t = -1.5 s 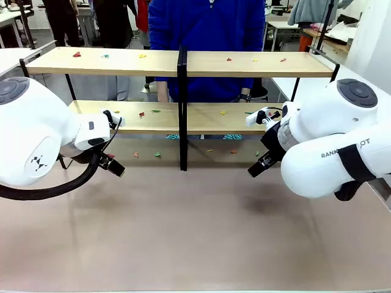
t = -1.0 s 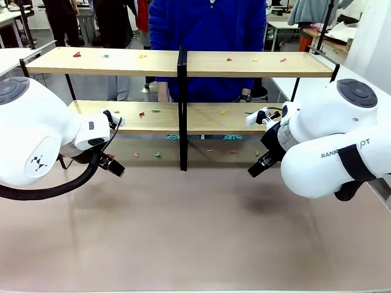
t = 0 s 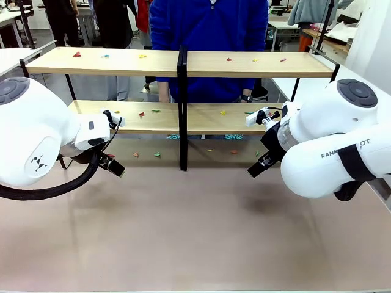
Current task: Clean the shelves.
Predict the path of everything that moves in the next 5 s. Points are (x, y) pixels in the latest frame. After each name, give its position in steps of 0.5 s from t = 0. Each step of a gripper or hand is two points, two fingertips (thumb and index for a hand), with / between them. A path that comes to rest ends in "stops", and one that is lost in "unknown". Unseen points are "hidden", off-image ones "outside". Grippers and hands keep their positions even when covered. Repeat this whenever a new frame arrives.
turquoise fluffy duster: (173, 134) (175, 134) (177, 134) (177, 127) (181, 81) (195, 6) hidden (169, 1) (158, 5) (147, 8) (141, 12)
hand on the left: (170, 117)/(166, 125) (170, 117)/(166, 125) (171, 117)/(167, 125) (172, 110)/(168, 118) (181, 68)/(177, 77) (197, 1)/(193, 12) outside (169, 1)/(162, 0) (170, 2)/(161, 1) stops
robot's left gripper: (121, 175)/(100, 161) (124, 171)/(103, 157) (76, 105)/(54, 89) (25, 67)/(1, 48) (23, 47)/outside (35, 50)/(10, 36) (40, 53)/(16, 39) (37, 57)/(14, 42) (32, 62)/(11, 48) (32, 62)/(10, 47) (35, 39)/(26, 38)
robot's right gripper: (272, 161)/(252, 175) (274, 158)/(253, 172) (334, 98)/(309, 112) (383, 55)/(351, 76) (384, 50)/(352, 72) (380, 45)/(348, 68) (381, 38)/(348, 58) (375, 54)/(343, 62) stops

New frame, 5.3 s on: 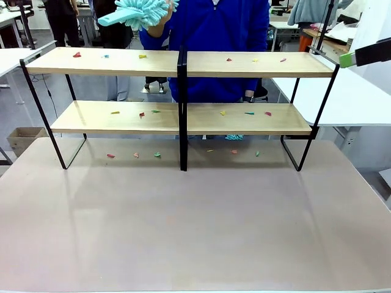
turquoise fluffy duster: (141, 12) (143, 7) (142, 7) (143, 8) (142, 7) (140, 5) (139, 4) hidden hidden (4, 3) (9, 8)
turquoise fluffy duster: (233, 135) (233, 135) (233, 135) (234, 135) (237, 135) (239, 135) (234, 136) (225, 136) hidden (222, 136) (218, 131)
hand on the left: (171, 4)/(161, 2) (173, 2)/(162, 1) (173, 2)/(163, 1) (174, 2)/(164, 1) (178, 2)/(167, 0) (181, 1)/(171, 0) (195, 47)/(187, 50) (199, 119)/(194, 127) (178, 126)/(173, 133) (174, 132)/(169, 137) (182, 118)/(178, 124)
hand on the right: (239, 120)/(243, 128) (239, 120)/(243, 128) (239, 120)/(243, 128) (240, 121)/(244, 128) (242, 121)/(246, 128) (245, 121)/(248, 129) (247, 122)/(250, 129) (247, 127)/(250, 133) (246, 135)/(250, 138) (247, 135)/(251, 138) (249, 126)/(252, 131)
robot's left gripper: outside outside outside/(114, 17) outside/(135, 13) outside/(140, 5) outside/(140, 8) outside/(136, 2) outside outside outside outside

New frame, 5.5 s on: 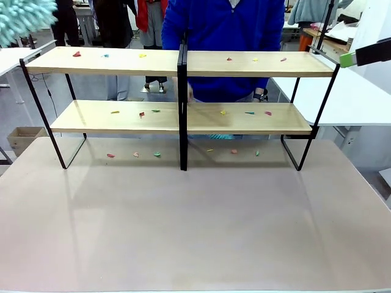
turquoise fluffy duster: (15, 15) (52, 179) (46, 209) (70, 196) (91, 184) (104, 179) (117, 173) (126, 172) (135, 170) (139, 169) (126, 169)
turquoise fluffy duster: (213, 125) (215, 6) (175, 21) (141, 26) (110, 30) (91, 30) (72, 29) (69, 20) (66, 10) (78, 18) (144, 98)
yellow paper scrap: (142, 56) (142, 56) (142, 56) hidden hidden hidden hidden hidden hidden (75, 150) hidden
hand on the left: (192, 98)/(189, 107) (203, 10)/(203, 22) (173, 5)/(166, 9) (152, 7)/(144, 7) (132, 8)/(124, 6) (118, 8)/(109, 7) (104, 7)/(95, 8) (103, 5)/(94, 5) (103, 2)/(94, 3) (111, 14)/(103, 15) (152, 81)/(146, 87)
hand on the right: (250, 114)/(253, 123) (247, 113)/(250, 121) (246, 113)/(249, 121) (244, 115)/(247, 123) (243, 116)/(246, 125) (243, 117)/(247, 125) (244, 117)/(247, 126) (243, 117)/(246, 126) (242, 117)/(245, 125) (240, 117)/(243, 125) (235, 118)/(238, 126)
robot's left gripper: outside outside outside outside (59, 199)/(56, 200) (64, 199)/(61, 199) (100, 193)/(97, 193) (115, 190)/(111, 191) (134, 188)/(130, 189) (132, 191)/(128, 192) (125, 193)/(121, 194)

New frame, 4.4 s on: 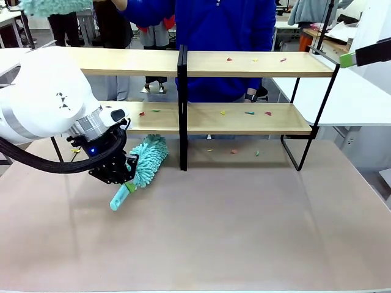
turquoise fluffy duster: (141, 169) (129, 169) (112, 169) (89, 168) (75, 165) (84, 166) (96, 170) (86, 180) (44, 156) (1, 76) (1, 70)
turquoise fluffy duster: (64, 2) (131, 82) (171, 132) hidden (170, 136) (166, 107) (159, 70) (158, 57) (164, 76) (166, 84) (136, 89)
yellow paper scrap: (75, 150) hidden hidden hidden hidden hidden hidden hidden (65, 148) stops
hand on the left: (103, 0)/(95, 1) (144, 68)/(137, 73) (167, 113)/(161, 121) (165, 131)/(160, 135) (164, 135)/(158, 135) (158, 89)/(152, 91) (149, 39)/(143, 43) (150, 27)/(144, 29) (163, 46)/(158, 50) (168, 54)/(162, 59) (151, 57)/(143, 61)
hand on the right: (241, 117)/(244, 125) (236, 117)/(239, 126) (234, 120)/(237, 128) (236, 131)/(239, 135) (237, 134)/(240, 137) (235, 123)/(238, 130) (237, 116)/(240, 124) (242, 116)/(245, 125) (240, 115)/(243, 124) stops
robot's left gripper: (133, 190)/(129, 191) (128, 192)/(123, 193) (109, 192)/(105, 193) (90, 194)/(86, 195) (80, 186)/(76, 188) (88, 183)/(84, 184) (96, 190)/(91, 191) (79, 206)/(75, 206) outside outside outside

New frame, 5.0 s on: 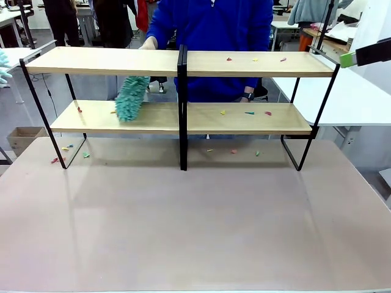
turquoise fluffy duster: (1, 70) (17, 139) (33, 209) (51, 237) (72, 203) (78, 177) (78, 173) (68, 174) (55, 174) (49, 174) (52, 168)
turquoise fluffy duster: (136, 89) (112, 90) (88, 91) (90, 88) (133, 78) (166, 118) (170, 133) hidden hidden (181, 121) (191, 100)
red paper scrap: (79, 110) (77, 128) (75, 146) (73, 157) (73, 157) hidden hidden hidden hidden hidden hidden
long yellow paper scrap: (114, 112) (95, 128) (77, 144) (65, 153) (65, 153) (65, 153) (65, 153) hidden hidden hidden hidden
hand on the left: (151, 57)/(143, 61) (140, 58)/(132, 62) (129, 59)/(120, 63) (125, 57)/(116, 61) (131, 51)/(123, 54) (158, 95)/(152, 101) (163, 120)/(158, 127) (164, 128)/(159, 133) (165, 135)/(161, 137) (170, 103)/(166, 106) (180, 67)/(175, 72)
hand on the right: (238, 115)/(241, 123) (238, 115)/(241, 124) (237, 115)/(240, 124) (236, 116)/(239, 124) (235, 116)/(238, 125) (232, 117)/(235, 125) (233, 120)/(236, 128) (236, 126)/(239, 132) (238, 134)/(241, 137) (239, 122)/(242, 129) (246, 115)/(249, 124)
robot's left gripper: outside outside outside outside (12, 216)/(14, 214) (48, 194)/(47, 193) (54, 195)/(52, 194) (42, 196)/(39, 195) (38, 198)/(33, 197) (31, 199)/(26, 199) (34, 193)/(28, 193)

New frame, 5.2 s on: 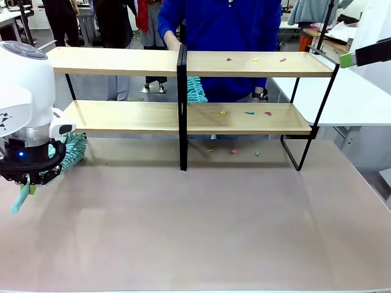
turquoise fluffy duster: (53, 166) (53, 167) (54, 168) (57, 169) (63, 171) (76, 168) (95, 165) (70, 167) (34, 170) (12, 102) (7, 83)
turquoise fluffy duster: (193, 92) (200, 120) (208, 126) (226, 128) (250, 129) (264, 129) (274, 126) (238, 129) (192, 134) hidden hidden
thin yellow paper scrap: (210, 150) (210, 150) hidden hidden hidden hidden (321, 145) stops
orange paper scrap: (234, 151) (234, 151) (234, 151) (239, 151) hidden hidden (311, 146) stops
small green paper scrap: (257, 153) (257, 153) (257, 153) (257, 153) hidden hidden (304, 143) stops
hand on the left: (185, 57)/(180, 63) (205, 90)/(200, 92) (217, 99)/(211, 103) (229, 102)/(224, 106) (243, 103)/(238, 106) (255, 102)/(250, 105) (260, 97)/(256, 102) (230, 106)/(226, 112) (192, 117)/(187, 125) (181, 129)/(177, 134) (176, 135)/(172, 135)
hand on the right: (250, 115)/(253, 123) (252, 114)/(255, 122) (253, 113)/(256, 121) (253, 112)/(256, 120) (251, 111)/(254, 119) (252, 110)/(255, 119) (253, 111)/(256, 120) (255, 115)/(258, 123) (258, 118)/(261, 127) (252, 131)/(256, 135) (250, 136)/(255, 138)
robot's left gripper: (33, 192)/(28, 191) (36, 193)/(31, 192) (36, 193)/(31, 192) (40, 196)/(35, 195) (56, 198)/(51, 197) (71, 195)/(66, 195) (86, 186)/(82, 185) (65, 185)/(62, 183) outside outside outside

